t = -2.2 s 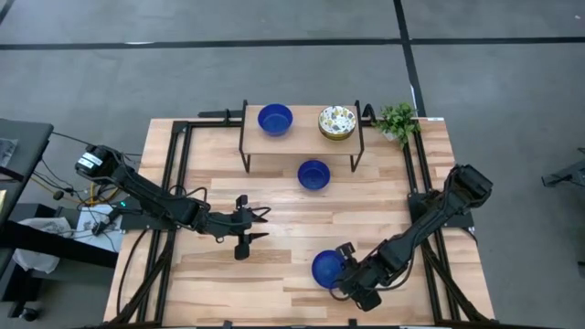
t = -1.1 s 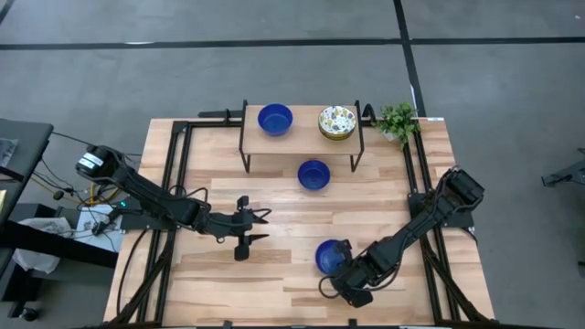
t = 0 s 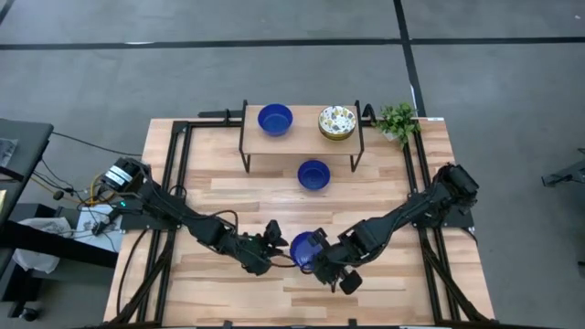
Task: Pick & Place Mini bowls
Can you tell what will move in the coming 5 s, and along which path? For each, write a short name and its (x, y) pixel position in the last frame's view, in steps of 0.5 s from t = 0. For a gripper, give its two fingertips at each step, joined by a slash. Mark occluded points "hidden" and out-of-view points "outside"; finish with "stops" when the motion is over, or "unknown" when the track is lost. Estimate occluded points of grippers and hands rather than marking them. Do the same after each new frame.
blue mini bowl: (306, 249) (300, 245) (298, 247) (296, 250) (295, 245) (294, 234) (291, 225) (291, 224) (292, 215) (284, 169) (276, 124)
robot's left gripper: (289, 245)/(283, 252) (290, 245)/(285, 251) (289, 249)/(285, 252) (286, 255)/(285, 255) (288, 253)/(288, 253) (285, 248)/(285, 248) (283, 240)/(283, 240) (284, 240)/(284, 240) (286, 236)/(286, 236) (277, 197)/(277, 197) (279, 137)/(279, 137)
robot's right gripper: (321, 266)/(321, 266) (314, 261)/(314, 261) (313, 262)/(313, 262) (311, 263)/(311, 263) (299, 267)/(296, 263) (305, 255)/(301, 244) (319, 228)/(318, 221) (329, 220)/(330, 213) (330, 230)/(331, 223) (332, 237)/(333, 229) (332, 236)/(332, 228)

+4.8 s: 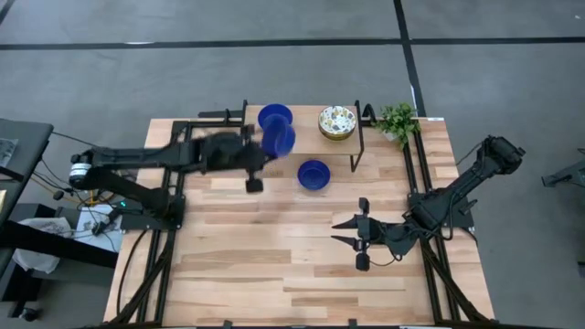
blue mini bowl: (278, 136) (273, 106) (273, 109) (274, 111) stops
robot's left gripper: (278, 158)/(278, 158) (277, 123)/(277, 123) (276, 125)/(276, 125) (274, 123)/(275, 124) (274, 121)/(275, 127) (273, 118)/(275, 123) (268, 194)/(268, 199) (268, 218)/(267, 223) stops
robot's right gripper: (332, 236)/(332, 228) (332, 236)/(332, 228) (332, 236)/(332, 228) (332, 236)/(332, 229) (332, 236)/(332, 228) (332, 236)/(332, 228) (325, 235)/(325, 228) (317, 208)/(318, 202) (315, 196)/(315, 190) (317, 194)/(317, 189) (317, 192)/(318, 186)

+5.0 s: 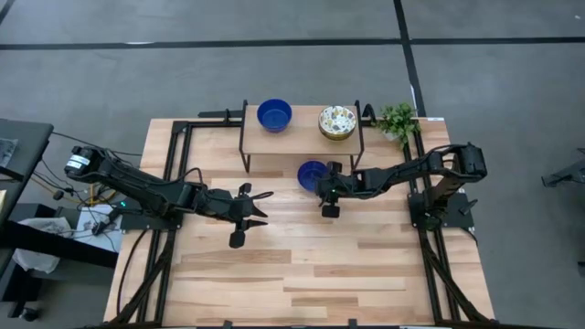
blue mini bowl: (314, 175) (320, 182) (312, 204) (309, 226) (311, 237) (308, 243) (306, 239) (305, 238) (298, 222) (291, 205) (277, 178)
robot's left gripper: (268, 218)/(267, 223) (268, 218)/(267, 223) (268, 219)/(267, 225) (280, 224)/(279, 230) (288, 230)/(286, 234) (295, 233)/(291, 239) (296, 244)/(291, 250) (295, 246)/(293, 248) (294, 250)/(294, 250) (294, 232)/(294, 232) (276, 198)/(276, 198)
robot's right gripper: (317, 191)/(318, 187) (319, 197)/(319, 197) (314, 220)/(314, 220) (315, 242)/(315, 242) (318, 253)/(318, 253) (317, 257)/(317, 257) (313, 253)/(313, 253) (314, 255)/(314, 255) (308, 257)/(308, 255) (321, 259)/(316, 248) (330, 214)/(332, 204)

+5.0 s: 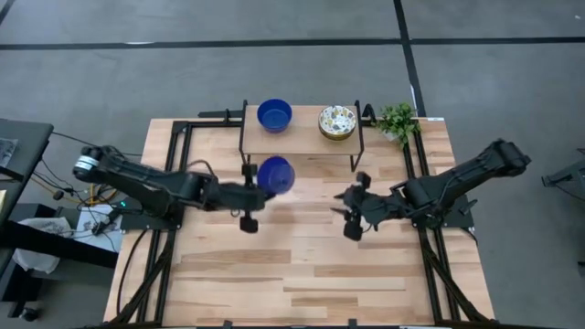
blue mini bowl: (275, 175) (275, 142) (275, 111) (271, 103) (274, 112) stops
robot's left gripper: (275, 195)/(275, 195) (274, 161)/(274, 161) (278, 127)/(278, 127) (275, 119)/(275, 120) (276, 118)/(276, 122) (275, 114)/(276, 123) (278, 109)/(279, 118) (275, 89)/(277, 98) (279, 74)/(282, 82) (273, 80)/(276, 85) (268, 75)/(271, 80)
robot's right gripper: (331, 211)/(333, 201) (327, 214)/(330, 205) (323, 223)/(326, 213) stops

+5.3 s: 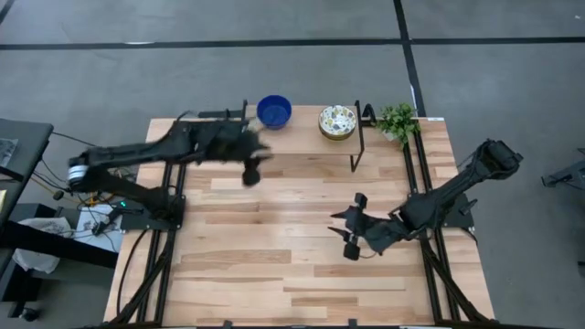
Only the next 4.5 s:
robot's left gripper: (272, 147)/(274, 153) (256, 199)/(256, 205) (256, 197)/(256, 203) (254, 187)/(256, 192) (244, 190)/(245, 195) (240, 197)/(239, 203) (234, 195)/(233, 201) stops
robot's right gripper: (328, 227)/(330, 217) (337, 251)/(336, 239) (331, 241)/(331, 231) (334, 245)/(334, 235) (365, 239)/(363, 228) (376, 228)/(373, 218) (377, 226)/(375, 217) (377, 231)/(374, 222) stops

